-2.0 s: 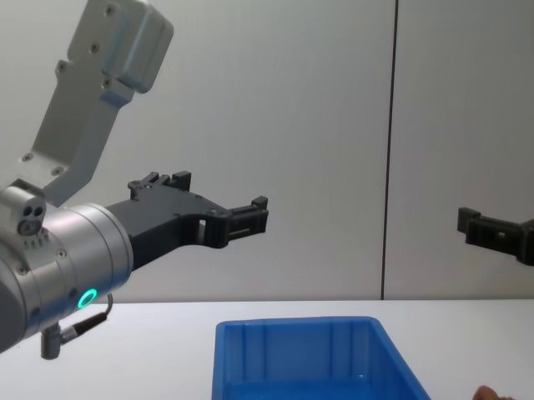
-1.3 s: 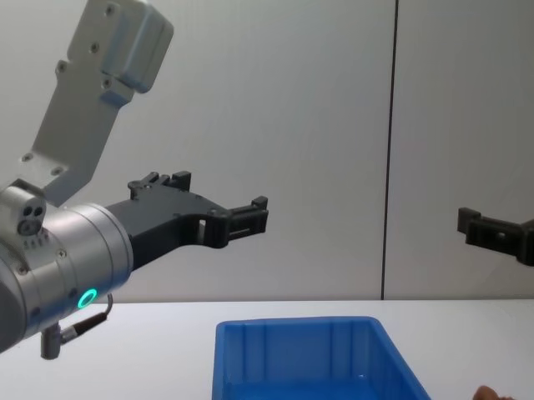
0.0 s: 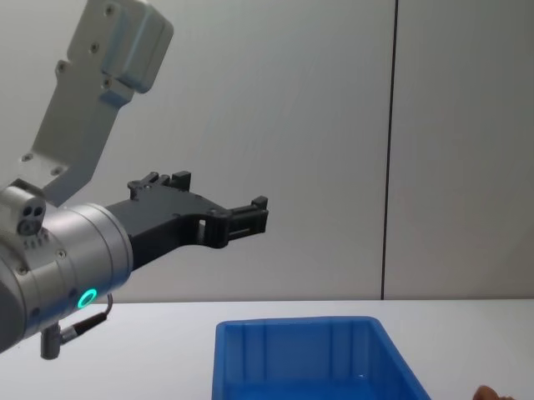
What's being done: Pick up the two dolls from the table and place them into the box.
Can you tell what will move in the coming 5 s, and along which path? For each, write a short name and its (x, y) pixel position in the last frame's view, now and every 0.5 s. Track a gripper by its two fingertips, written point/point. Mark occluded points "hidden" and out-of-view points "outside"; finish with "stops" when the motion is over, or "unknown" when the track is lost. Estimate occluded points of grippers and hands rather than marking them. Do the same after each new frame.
pinkish-tan plush doll: hidden hidden hidden hidden hidden (492, 299) (405, 343) (325, 395) hidden hidden hidden
right gripper: outside outside outside outside outside (482, 311)/(504, 293) (394, 323)/(422, 301) (320, 344)/(360, 314) (335, 350)/(391, 311) (419, 370)/(480, 334) (464, 398)/(525, 368)

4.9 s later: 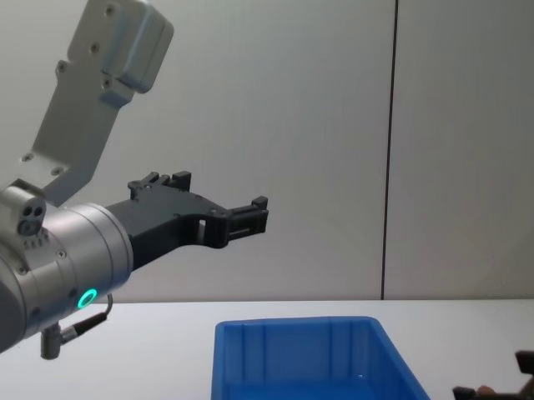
brown plush doll: (491, 395) (491, 395) (497, 393) (474, 393) (432, 395) (390, 397) (364, 398) (352, 398) stops
left gripper: (183, 182)/(260, 209) (183, 182)/(260, 209) (183, 182)/(260, 209) (183, 182)/(260, 209) (183, 182)/(260, 209) (183, 182)/(260, 209) (183, 182)/(260, 209) (183, 182)/(260, 209) (169, 198)/(247, 226) (123, 255)/(202, 285) (91, 322)/(169, 353)
right gripper: (461, 398)/(523, 362) (472, 398)/(532, 394) outside outside outside (353, 320)/(396, 287) (368, 324)/(416, 287) (402, 331)/(455, 291) (435, 336)/(487, 295) (446, 337)/(498, 296) (449, 337)/(501, 296)

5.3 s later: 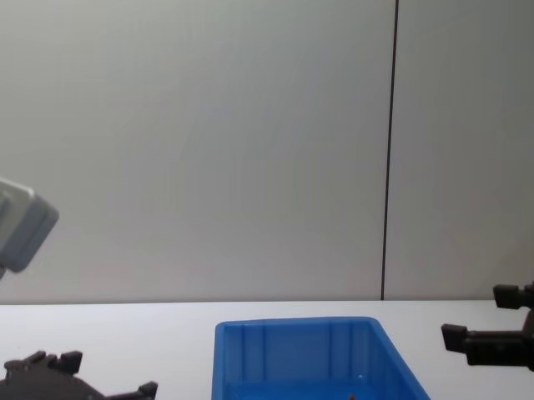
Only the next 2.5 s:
left gripper: (73, 362)/(149, 393) (73, 390)/(149, 398) outside outside outside (189, 298)/(231, 313)

